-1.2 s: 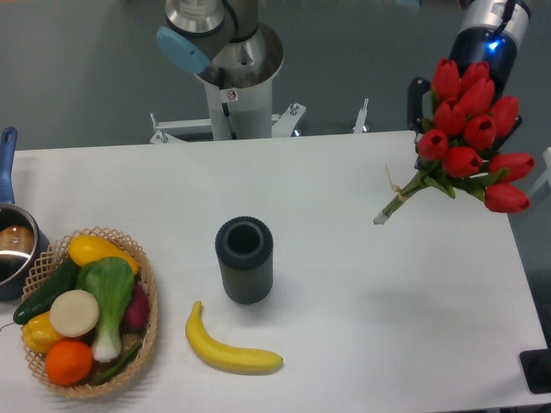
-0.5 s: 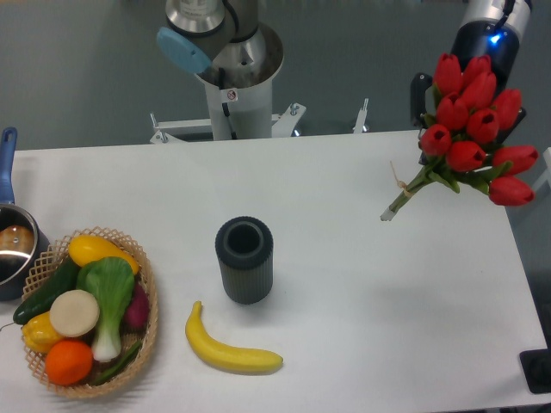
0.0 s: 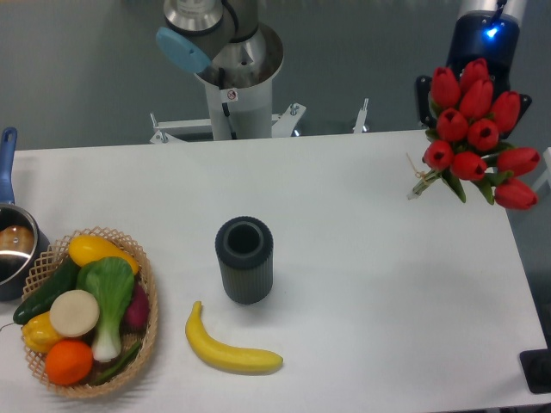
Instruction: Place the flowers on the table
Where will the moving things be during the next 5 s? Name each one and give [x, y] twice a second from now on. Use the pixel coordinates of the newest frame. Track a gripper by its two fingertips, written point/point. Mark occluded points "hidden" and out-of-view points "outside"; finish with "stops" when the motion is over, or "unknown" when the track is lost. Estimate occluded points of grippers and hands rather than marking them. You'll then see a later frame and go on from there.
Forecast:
red tulip bouquet: [472, 141] [440, 198] [410, 253] [398, 276] [389, 287] [380, 294] stops
gripper: [473, 165]/[437, 159] [440, 197]/[408, 192] [428, 252]/[401, 244] [419, 270]/[394, 260] [410, 278]/[387, 268] [401, 288]/[378, 277] [430, 275]/[382, 256] [472, 216]/[416, 202] [489, 144]/[440, 124] [489, 125]/[441, 107] [495, 130]/[446, 113]

